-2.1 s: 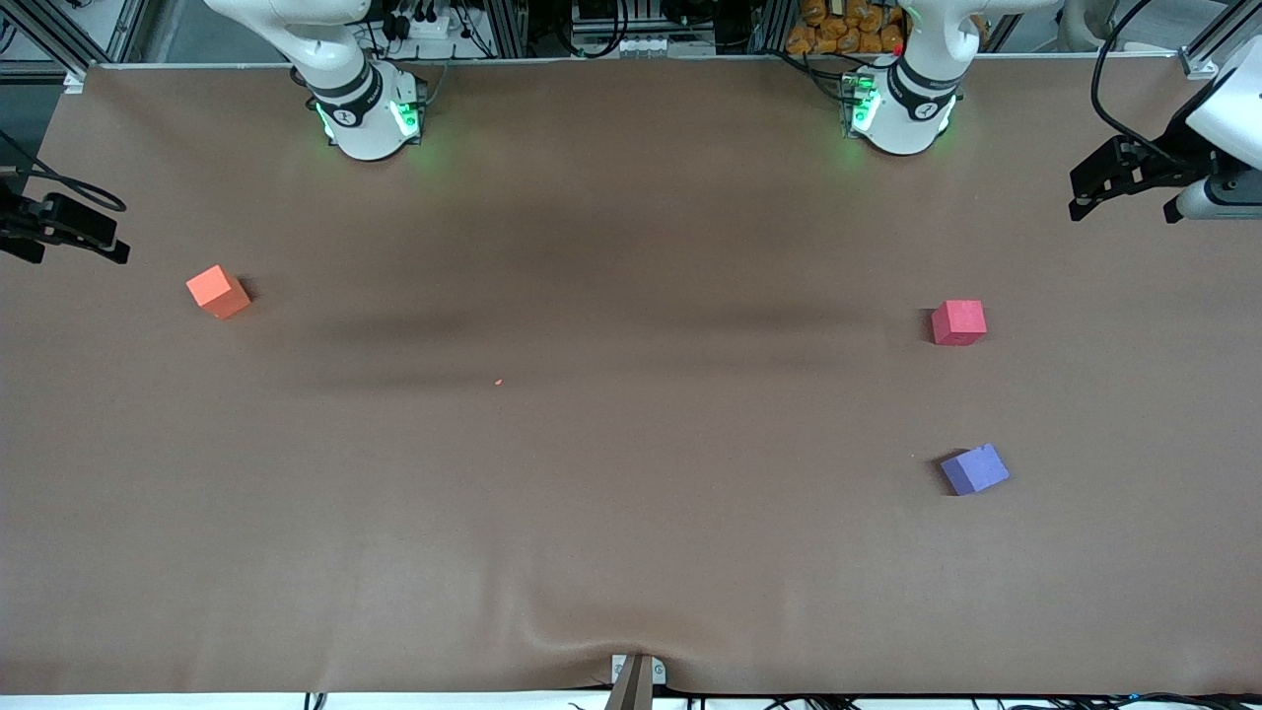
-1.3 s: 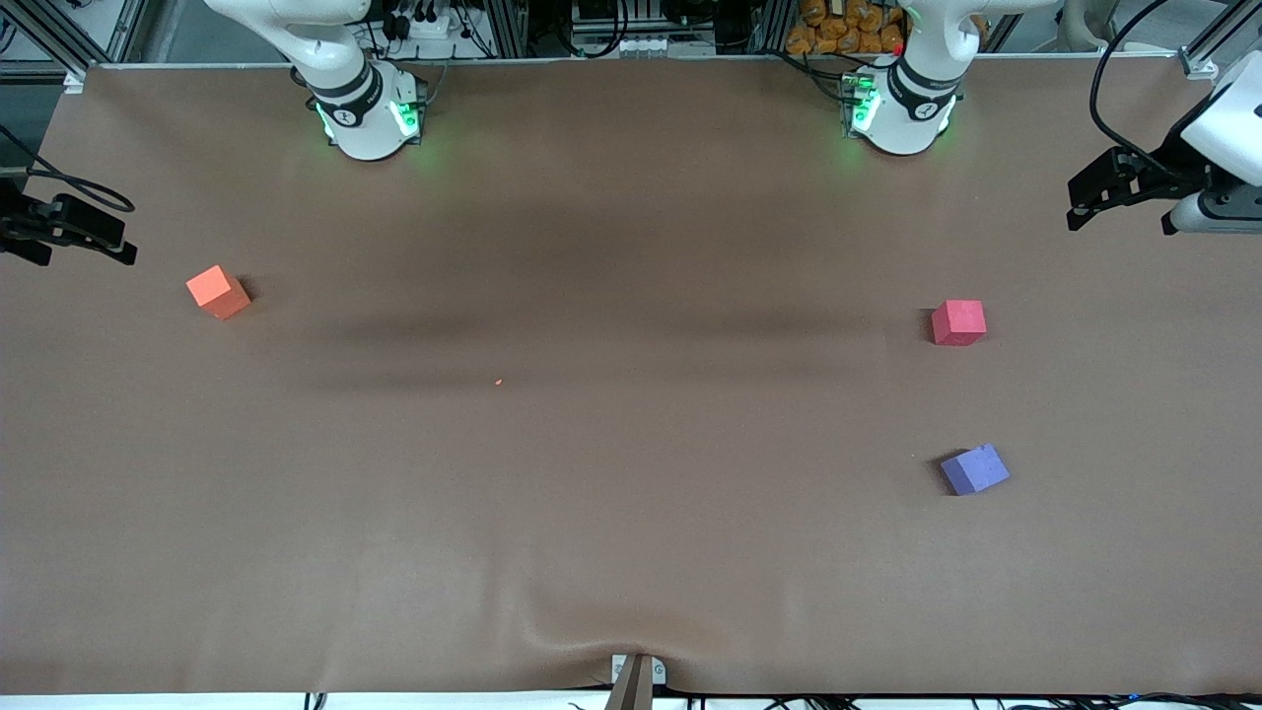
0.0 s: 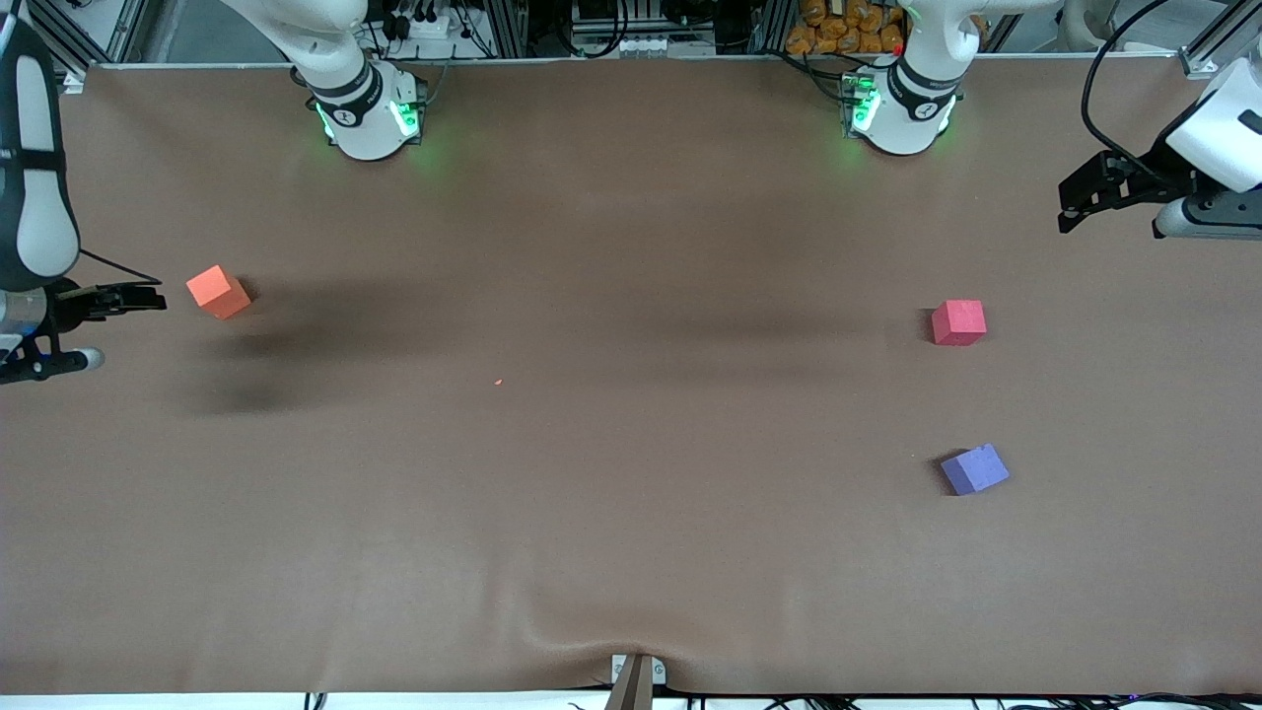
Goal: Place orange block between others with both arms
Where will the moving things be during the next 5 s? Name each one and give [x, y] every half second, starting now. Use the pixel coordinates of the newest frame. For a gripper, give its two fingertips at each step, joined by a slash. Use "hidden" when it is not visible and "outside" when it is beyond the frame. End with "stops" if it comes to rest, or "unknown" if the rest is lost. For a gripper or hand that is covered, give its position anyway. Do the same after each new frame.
orange block: [219, 292] [219, 292] [218, 292] [232, 312] [318, 376] [448, 371] [536, 358] [571, 359] stops
robot's left gripper: [1065, 227]/[1150, 231] [1063, 226]/[1149, 230] [1065, 227]/[1151, 230] [1067, 227]/[1153, 230] [1067, 227]/[1153, 231] [1063, 233]/[1148, 237] [1035, 255]/[1117, 258] [917, 305]/[990, 301] [812, 341]/[875, 327] [694, 372]/[755, 361] [590, 367]/[646, 358]
robot's right gripper: [105, 313]/[161, 302] [164, 323]/[207, 299] [201, 311]/[236, 281] [199, 302]/[221, 283] [301, 381]/[322, 356] [429, 375]/[455, 358] [544, 334]/[574, 325] [552, 359]/[587, 351] [518, 367]/[570, 358] [425, 383]/[482, 381] [305, 385]/[360, 396]

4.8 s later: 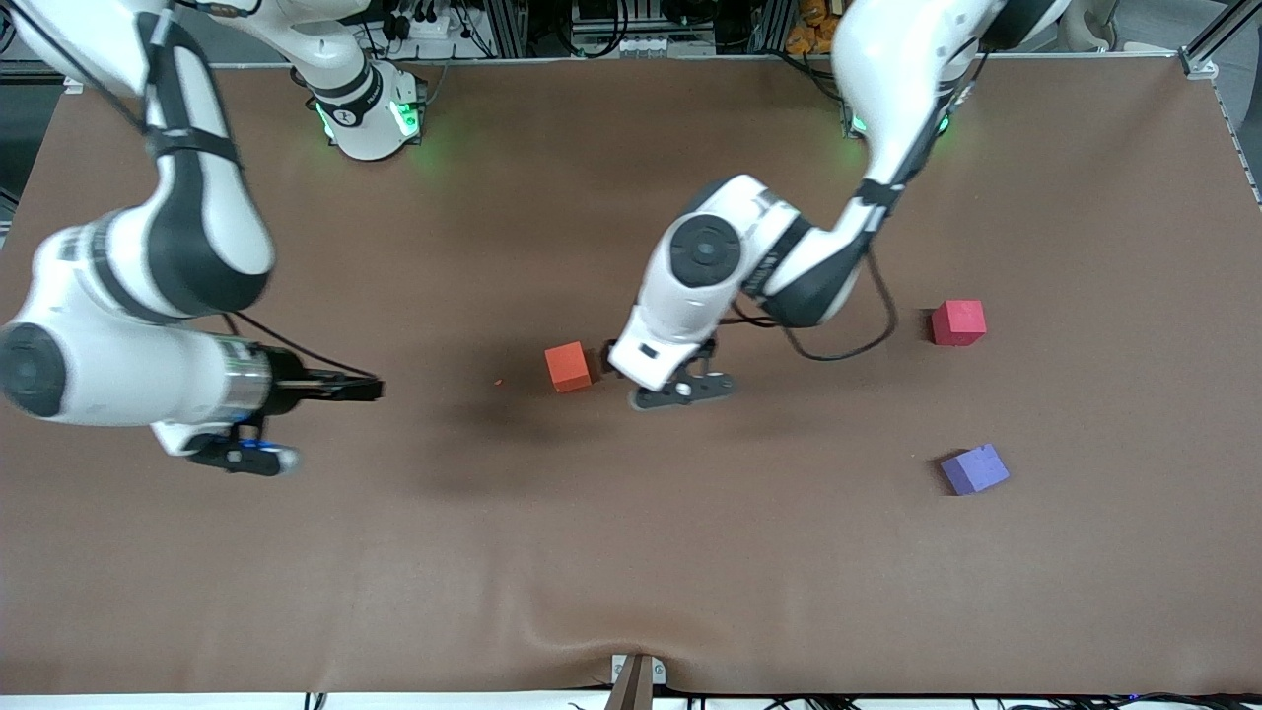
orange block: [568, 367] [568, 367] [568, 367] [568, 367] [568, 367] [612, 391] [726, 418] [886, 391] [978, 380] [980, 381] [971, 385]
robot's left gripper: [619, 371]/[677, 361] [563, 364]/[616, 353] [550, 374]/[601, 363] [542, 371]/[592, 358] [548, 375]/[582, 365] [563, 398]/[589, 389] [721, 426]/[753, 417] [887, 402]/[919, 397] [971, 386]/[1001, 386] [971, 381]/[997, 382] [959, 396]/[985, 396]
robot's right gripper: [323, 381]/[380, 388] [261, 403]/[317, 413] [242, 398]/[302, 399] [261, 373]/[323, 369] [280, 392]/[344, 384] [283, 408]/[349, 399] [219, 365]/[290, 358] [113, 283]/[191, 283] [37, 220]/[124, 218] stops

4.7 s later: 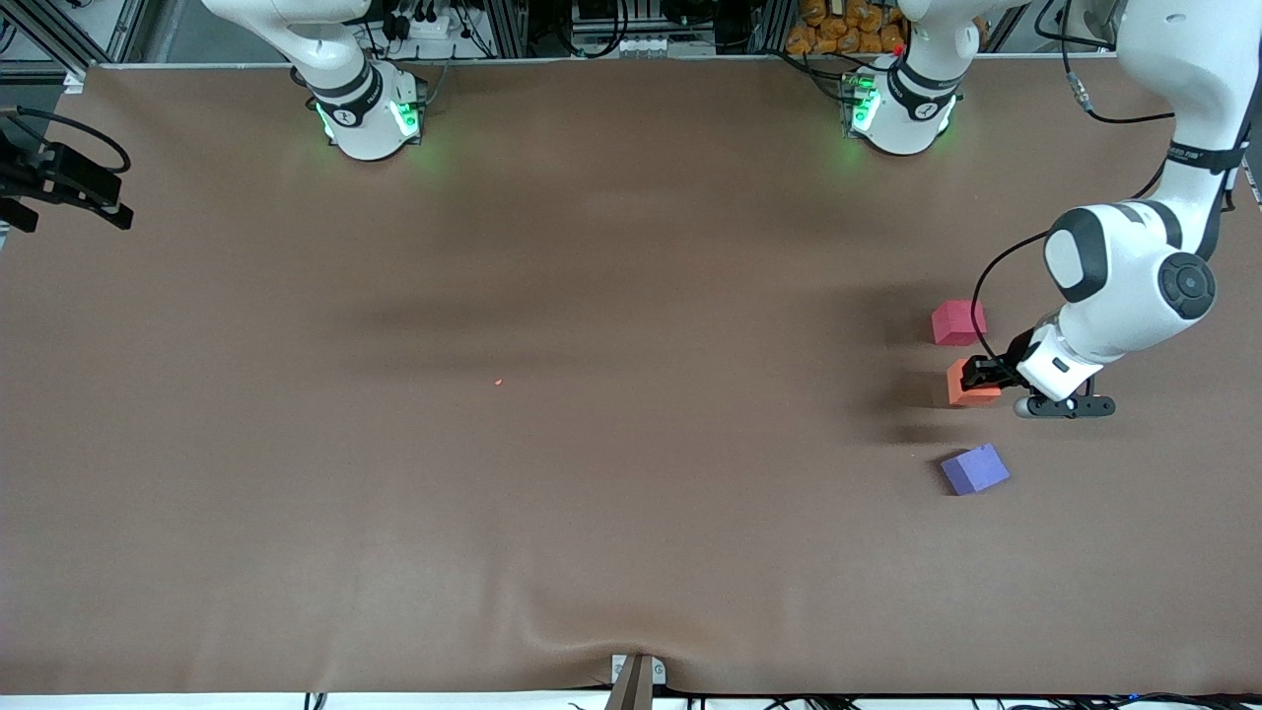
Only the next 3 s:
robot's left gripper: [966, 386]/[991, 386] [957, 399]/[982, 398] [952, 400]/[986, 399] [961, 407]/[1012, 407] [1038, 367]/[1101, 370] [1103, 307]/[1179, 310] [1096, 246]/[1177, 245]

